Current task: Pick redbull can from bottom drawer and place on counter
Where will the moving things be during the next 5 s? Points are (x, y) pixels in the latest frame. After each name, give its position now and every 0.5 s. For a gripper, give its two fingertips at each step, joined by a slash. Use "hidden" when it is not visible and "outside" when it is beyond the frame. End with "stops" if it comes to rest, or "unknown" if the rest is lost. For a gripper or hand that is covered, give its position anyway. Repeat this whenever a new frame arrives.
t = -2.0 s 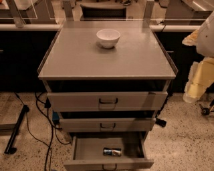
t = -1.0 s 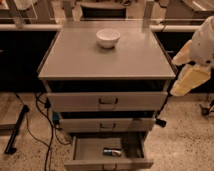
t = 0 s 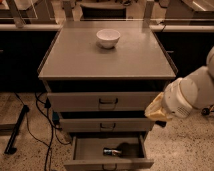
robot gripper: (146, 112)/(146, 115) (134, 127)/(134, 130) (133, 128)/(133, 132) (131, 133)/(131, 136) (129, 138)/(129, 141) (128, 139)/(128, 142) (127, 142)/(126, 145) (124, 144)/(124, 147) (121, 146)/(121, 149) (119, 147)/(119, 150) (118, 147)/(117, 151)

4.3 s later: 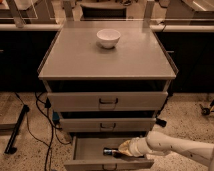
robot gripper: (119, 147)/(119, 150) (118, 147)/(118, 151) (117, 147)/(116, 151) (116, 147)/(115, 151) (115, 146)/(114, 152) (113, 144)/(112, 154) (113, 144)/(111, 154) (112, 145)/(111, 156) (111, 147)/(110, 157) stops

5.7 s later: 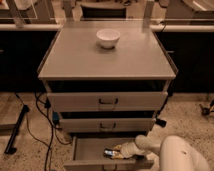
blue and silver Red Bull can: (113, 154) (119, 148) (121, 145) (120, 144) (120, 142) (119, 141) (120, 135) (124, 121) (127, 107) (128, 90) (128, 65)
robot gripper: (113, 148)/(111, 158) (118, 142)/(118, 152) (119, 139)/(120, 149) (119, 138)/(119, 148) (119, 136)/(120, 148) (119, 135)/(120, 147) (119, 129)/(119, 141) (122, 114)/(124, 127) (126, 99)/(128, 113) (125, 82)/(127, 97) (125, 56)/(126, 70)

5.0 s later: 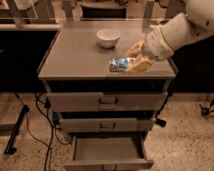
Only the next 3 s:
blue and silver Red Bull can: (128, 65) (121, 55) (118, 55) (117, 61) (117, 63) (117, 65) (118, 67)
robot gripper: (125, 56)/(126, 70) (118, 47)/(119, 60) (115, 48)/(116, 60) (116, 54)/(115, 66) (115, 56)/(115, 67) (116, 49)/(117, 71) (117, 42)/(120, 75)

